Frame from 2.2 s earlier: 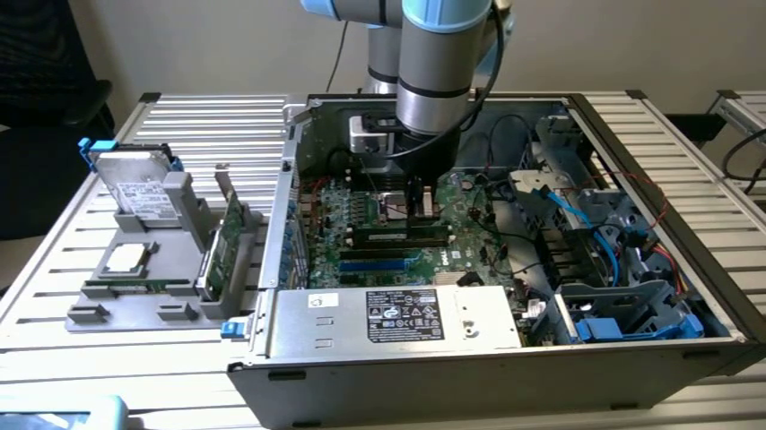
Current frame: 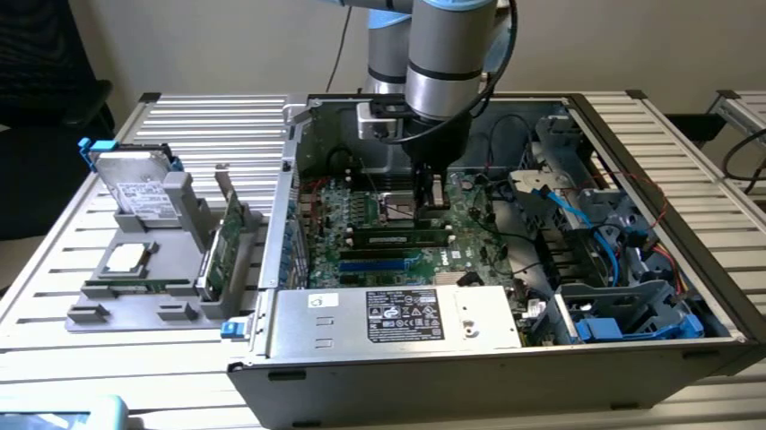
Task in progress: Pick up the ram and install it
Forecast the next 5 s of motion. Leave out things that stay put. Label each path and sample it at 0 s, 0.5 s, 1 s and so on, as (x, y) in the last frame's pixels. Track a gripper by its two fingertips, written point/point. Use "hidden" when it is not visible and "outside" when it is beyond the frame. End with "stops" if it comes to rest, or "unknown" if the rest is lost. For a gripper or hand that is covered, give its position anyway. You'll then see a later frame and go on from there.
gripper: (420, 223)/(421, 229) (423, 223)/(424, 229) (423, 223)/(424, 229) (423, 223)/(424, 229) (424, 225)/(424, 226) (428, 225)/(428, 225) (432, 225)/(432, 226) stops

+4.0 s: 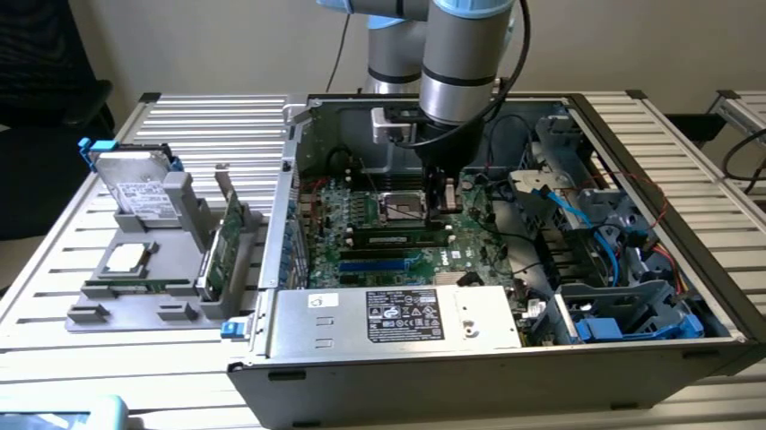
gripper: (432, 230)/(432, 230) (434, 230)/(434, 231) (435, 231)/(435, 231) (434, 231)/(434, 231) (434, 232)/(434, 233) (434, 232)/(434, 233) (430, 231)/(430, 231) (424, 230)/(424, 231) (416, 229)/(416, 230) (408, 227)/(408, 227) (400, 225)/(400, 225)

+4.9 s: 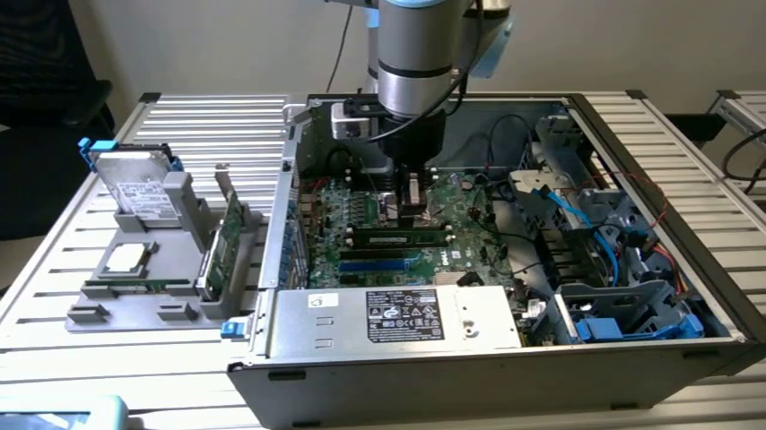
gripper: (402, 225)/(402, 225) (390, 225)/(391, 225) (381, 225)/(381, 225) (376, 226)/(376, 226) (376, 227)/(376, 228) (374, 228)/(374, 228) stops

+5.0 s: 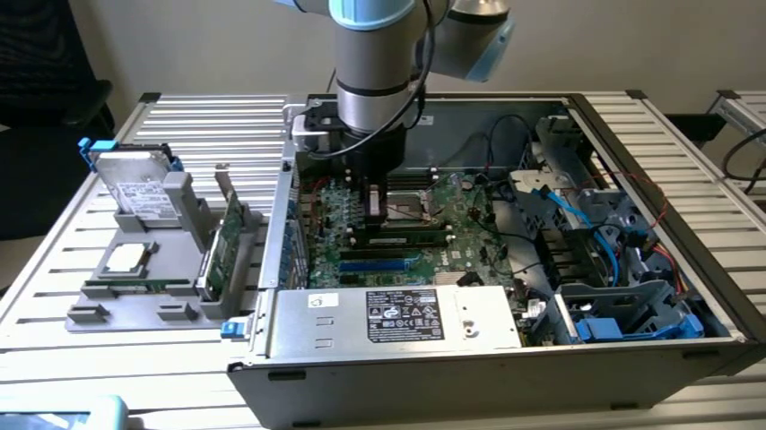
gripper: (371, 231)/(371, 232) (377, 227)/(377, 227) (385, 225)/(385, 225) (393, 225)/(394, 225) (402, 224)/(402, 224) stops

